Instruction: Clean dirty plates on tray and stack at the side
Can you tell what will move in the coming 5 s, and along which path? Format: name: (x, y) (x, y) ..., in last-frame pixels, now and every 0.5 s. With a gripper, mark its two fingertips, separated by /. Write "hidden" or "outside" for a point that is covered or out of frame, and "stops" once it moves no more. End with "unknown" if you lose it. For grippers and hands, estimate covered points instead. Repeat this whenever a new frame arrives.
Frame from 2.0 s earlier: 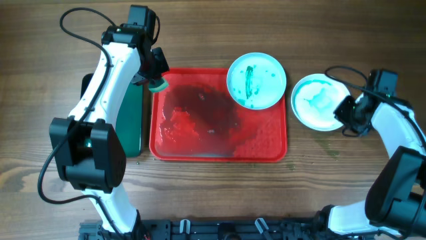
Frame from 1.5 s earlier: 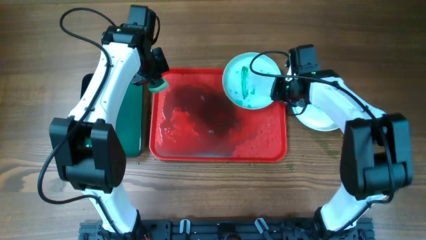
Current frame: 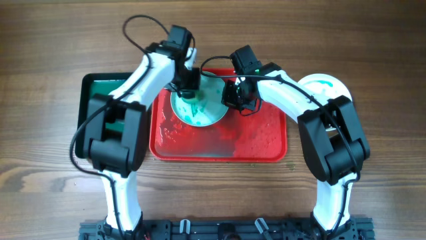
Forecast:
light teal plate with green streak: (200, 99) (199, 100) (198, 102) (198, 98) (195, 101) (204, 97) (219, 92) (224, 81) (240, 118) (321, 102) (309, 89)
white plate with teal smears: (322, 102) (322, 102) (322, 102) (322, 102) (322, 102) (322, 102) (322, 102) (322, 102) (322, 102) hidden (311, 93)
green sponge: (189, 96) (193, 106) (198, 114) (202, 85) (203, 113) (175, 76) (168, 80) (168, 80) (168, 80) (169, 81) (144, 80)
robot's left gripper: (191, 86)/(191, 86) (211, 93)/(211, 93) (201, 114)/(201, 114) (200, 80)/(200, 80) (203, 115)/(203, 115) (170, 74)/(170, 74) (168, 74)/(168, 74) (168, 74)/(168, 74) (168, 75)/(168, 75) (169, 76)/(169, 76) (145, 74)/(145, 74)
robot's right gripper: (228, 104)/(228, 104) (227, 104)/(227, 104) (226, 104)/(226, 104) (226, 103)/(226, 103) (223, 104)/(223, 104) (220, 95)/(220, 95) (268, 82)/(268, 82) (253, 71)/(253, 71) (242, 94)/(242, 94) (349, 120)/(349, 120) (314, 97)/(332, 107)

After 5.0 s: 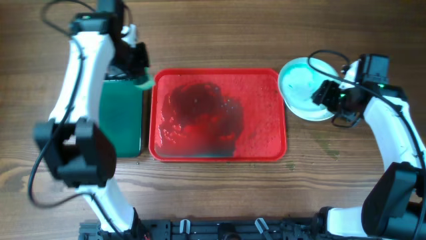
light teal plate with green streak: (309, 89) (313, 93) (315, 98) stops
green sponge: (144, 80) (122, 80) (120, 80) (120, 96) (122, 106) stops
robot's left gripper: (145, 74)/(145, 74) (121, 73)/(121, 73) (118, 72)/(118, 72) (113, 89)/(113, 89) (111, 93)/(130, 89) (164, 68)/(196, 71) (164, 68)/(196, 71) (164, 68)/(196, 71) (164, 68)/(196, 71) (103, 71)/(143, 71) (108, 121)/(145, 122)
robot's right gripper: (314, 97)/(332, 107) (318, 96)/(320, 97) (321, 118)/(322, 118) (315, 83)/(337, 93) (312, 82)/(338, 93) (349, 77)/(390, 90) (323, 90)/(361, 92) (298, 124)/(332, 120) stops

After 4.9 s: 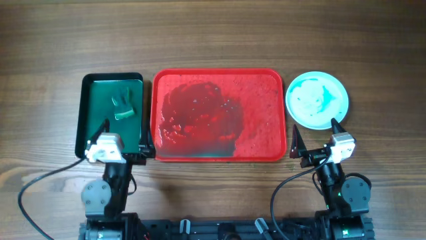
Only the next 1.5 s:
robot's left gripper: (108, 119)/(145, 120) (112, 126)/(148, 127) stops

